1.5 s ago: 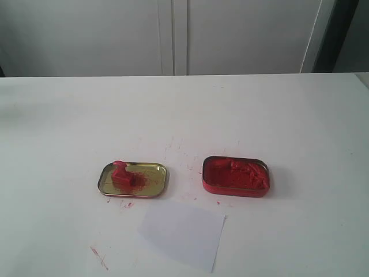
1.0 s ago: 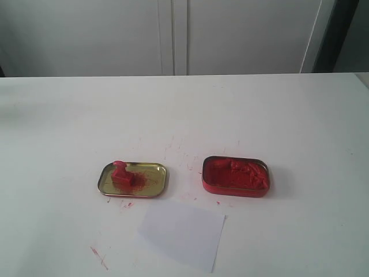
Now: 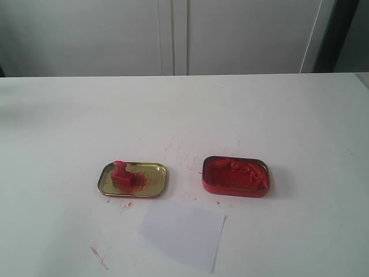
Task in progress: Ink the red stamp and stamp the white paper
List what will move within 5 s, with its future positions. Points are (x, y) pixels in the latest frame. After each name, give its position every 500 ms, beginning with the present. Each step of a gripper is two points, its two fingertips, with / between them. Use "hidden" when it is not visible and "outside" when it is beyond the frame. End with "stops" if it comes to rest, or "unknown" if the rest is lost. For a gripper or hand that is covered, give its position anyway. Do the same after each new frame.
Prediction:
robot's left gripper: outside outside outside outside (47, 146)/(49, 148) (87, 141)/(88, 143) (108, 146)/(109, 147) (114, 154)/(114, 155) (124, 149)/(115, 166) (125, 165)/(117, 181) (125, 169)/(118, 182)

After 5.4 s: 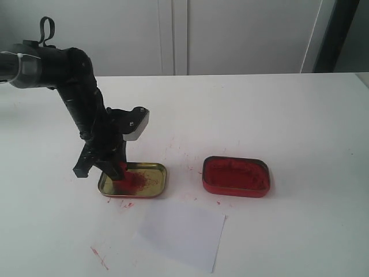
red stamp: (123, 176) (133, 166) (143, 156) (172, 143) (208, 147) (226, 162) (229, 168) (229, 170) stops
robot's left gripper: (125, 170)/(119, 181) (125, 156)/(120, 167) (134, 146)/(134, 157) (166, 145)/(169, 157) (201, 139)/(207, 150) (230, 159)/(236, 170) (226, 165)/(232, 177) (227, 165)/(233, 176) (225, 171)/(231, 182) (223, 175)/(229, 186) (223, 176)/(228, 187)

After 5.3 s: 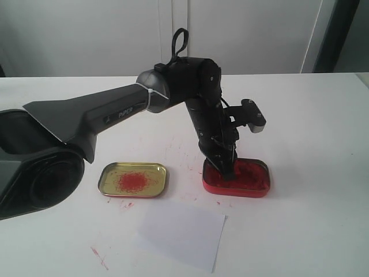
red stamp: (229, 171) (222, 170) (217, 165) (219, 163) (222, 163) (225, 161) (226, 155) (228, 149) (222, 149) (212, 153) (189, 164)
red ink tin: (236, 177) (229, 176) (224, 171) (226, 171) (229, 171) (232, 172) (231, 173) stops
robot's left gripper: (223, 172)/(228, 183) (219, 166)/(225, 177) (215, 159)/(220, 170) (220, 158)/(225, 170) (221, 156)/(227, 168) (223, 156)/(229, 168) (223, 156)/(229, 168) (225, 151)/(231, 163) (219, 137)/(225, 150) (217, 133)/(223, 145) (178, 157)/(184, 169)

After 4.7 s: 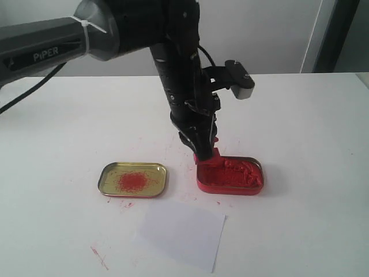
red stamp: (208, 155) (187, 175) (183, 199) (180, 217) (179, 218) stops
robot's left gripper: (204, 146)/(210, 158) (158, 173)/(164, 186) (165, 197)/(172, 210) (174, 210)/(182, 225) (173, 220)/(180, 234) (173, 216)/(180, 230) (170, 223)/(177, 237) (170, 223)/(177, 237) (171, 223)/(178, 237) (171, 223)/(178, 237) (174, 220)/(181, 233)

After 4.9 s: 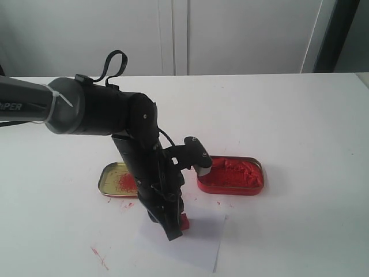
red stamp: (178, 220) (179, 221) (180, 214) (178, 209) (181, 220) (186, 223) (188, 224) (185, 223) (183, 222) (185, 218) (184, 212)
white paper: (182, 233) (184, 235) (185, 229) (184, 225) (187, 234) (192, 237) (194, 237) (192, 234) (191, 232) (193, 228) (191, 223)
robot's left gripper: (173, 220)/(180, 234) (176, 217)/(182, 231) (176, 209)/(183, 223) (174, 206)/(181, 218) (176, 217)/(184, 227) (182, 223)/(190, 232) (184, 226)/(192, 234) (178, 214)/(186, 220) (179, 223)/(187, 228) (180, 219)/(187, 224) (180, 208)/(187, 214)

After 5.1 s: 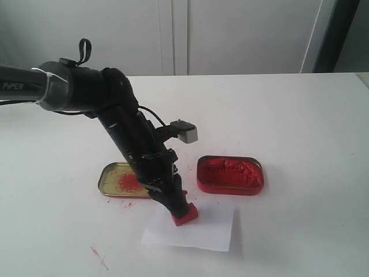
red stamp: (183, 211) (186, 217) (186, 217) (185, 209) (183, 196) (168, 173) (151, 156) (132, 167) (121, 194) (122, 209) (122, 213)
white paper: (190, 223) (191, 230) (192, 233) (192, 230) stops
robot's left gripper: (179, 210)/(186, 217) (181, 214)/(189, 224) (181, 206)/(189, 218) (178, 203)/(185, 216) (180, 194)/(188, 207) (159, 166)/(169, 176) (145, 152)/(156, 157) (127, 166)/(137, 167) (111, 197)/(121, 194) (105, 221)/(116, 218) (116, 218)/(127, 213)

